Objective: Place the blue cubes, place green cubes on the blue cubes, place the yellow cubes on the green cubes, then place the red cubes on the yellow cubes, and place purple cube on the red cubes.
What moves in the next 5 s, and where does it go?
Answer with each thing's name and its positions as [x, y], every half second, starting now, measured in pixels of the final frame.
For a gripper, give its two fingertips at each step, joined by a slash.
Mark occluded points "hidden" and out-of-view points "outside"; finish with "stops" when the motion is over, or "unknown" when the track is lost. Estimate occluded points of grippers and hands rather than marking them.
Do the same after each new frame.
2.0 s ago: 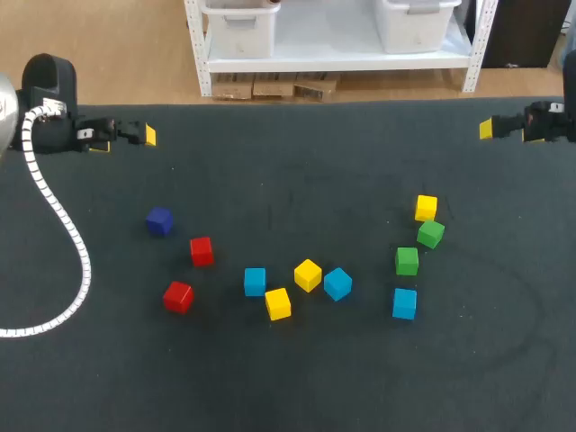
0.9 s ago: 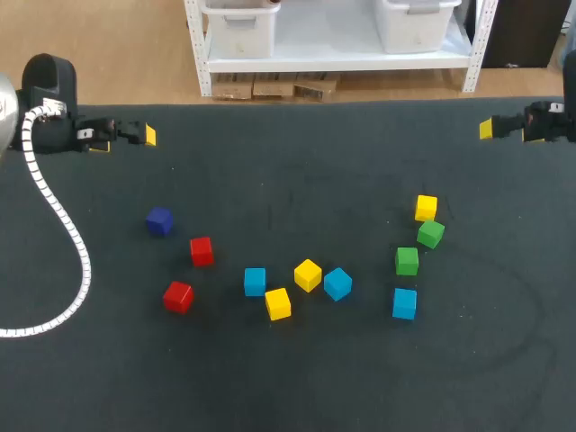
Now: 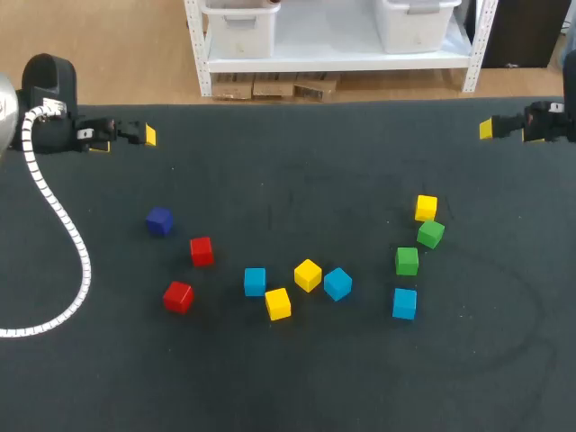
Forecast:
light blue cube: [404, 304] [404, 304] [404, 304] [404, 304] [404, 304] [404, 304] [404, 304] [406, 299] [386, 263] [364, 229] [348, 209]
robot's right gripper: [484, 134]/[524, 137] [484, 134]/[524, 137] [478, 147]/[518, 147] [450, 187]/[483, 161] [426, 277]/[442, 232] [420, 318]/[424, 270] [406, 324]/[408, 278] [403, 305]/[402, 288] [383, 274]/[380, 257] [360, 238]/[356, 223] [347, 217]/[345, 203]

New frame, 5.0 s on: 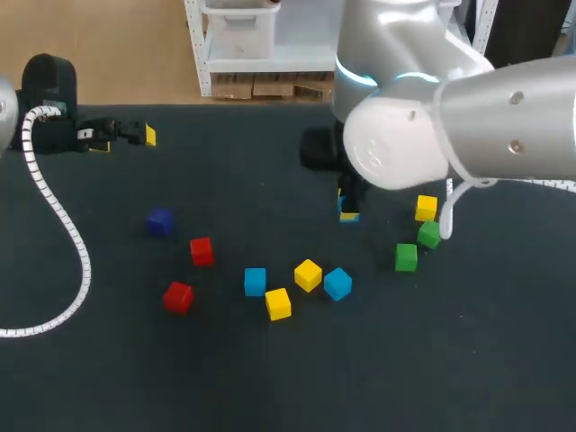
light blue cube: [337, 284] [337, 284] [337, 284] [337, 284] [337, 284] [338, 284] [340, 282] [344, 280] [343, 244] [334, 219] [326, 218]
robot's right gripper: [347, 217]/[345, 203] [346, 222]/[344, 210] [339, 216]/[342, 183] [344, 216]/[366, 189] [341, 251]/[368, 222] [332, 285]/[367, 252] [322, 293]/[358, 260] [337, 284]/[350, 273] [334, 254]/[341, 240] [333, 219]/[337, 205] [322, 228]/[322, 214]

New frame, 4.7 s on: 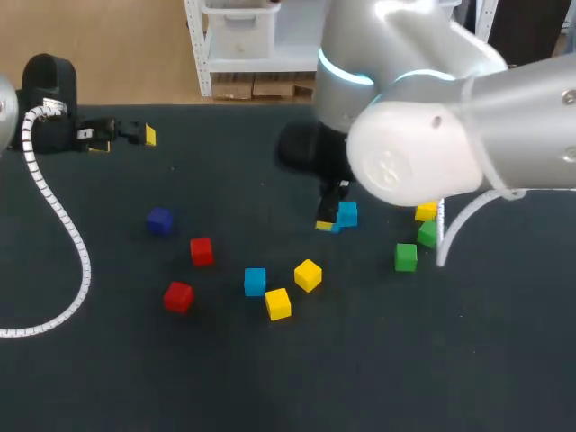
robot's right gripper: [325, 225]/[327, 211] [318, 228]/[317, 214] [315, 227]/[314, 213] [318, 224]/[317, 211] [320, 223]/[319, 210] [318, 225]/[318, 209] [314, 227]/[315, 190] [322, 220]/[329, 183] [356, 175]/[377, 141] [416, 115]/[445, 88] [452, 109]/[487, 84]

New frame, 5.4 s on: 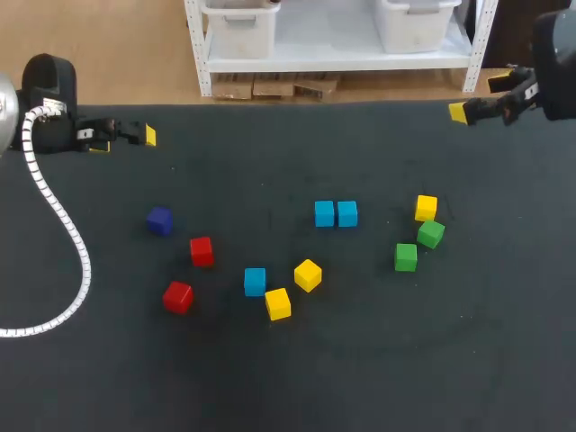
light blue cube: [255, 282] [255, 282] [255, 282] [255, 282] [255, 282] [255, 282] [255, 282] [252, 283] [243, 262] [253, 221] [278, 211]
robot's left gripper: [107, 146]/[150, 141] [107, 146]/[150, 141] [110, 132]/[155, 141] [184, 173]/[223, 208] [223, 232]/[240, 283] [249, 255]/[238, 306] [264, 259]/[253, 301] [255, 273]/[252, 298] [241, 255]/[240, 271] [251, 210]/[248, 224] [281, 202]/[280, 215]

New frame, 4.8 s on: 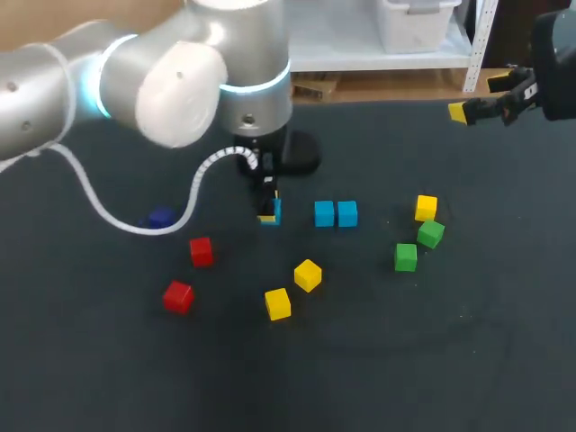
light blue cube: [271, 212] [288, 210] [298, 213] [301, 215] stops
robot's left gripper: [271, 204]/[269, 217] [287, 203]/[288, 215] [297, 206]/[298, 219] [301, 209]/[301, 221] [300, 211]/[301, 224] [294, 172]/[301, 206] [258, 150]/[276, 186] [211, 181]/[243, 218] [187, 184]/[225, 218] [140, 165]/[189, 189] [89, 135]/[145, 152]

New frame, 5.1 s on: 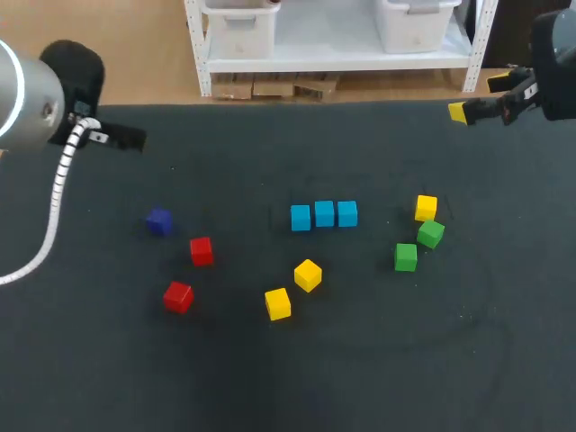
robot's left gripper: [81, 126]/[137, 142] [40, 111]/[100, 121] [41, 104]/[101, 115] stops
robot's right gripper: [454, 112]/[489, 88] [454, 112]/[489, 88] [454, 112]/[489, 88] [454, 112]/[489, 88] [450, 125]/[484, 98] [434, 179]/[458, 142] [430, 220]/[453, 183] [431, 236]/[452, 204] [431, 240]/[450, 209] [426, 242]/[444, 211] [427, 237]/[438, 216]

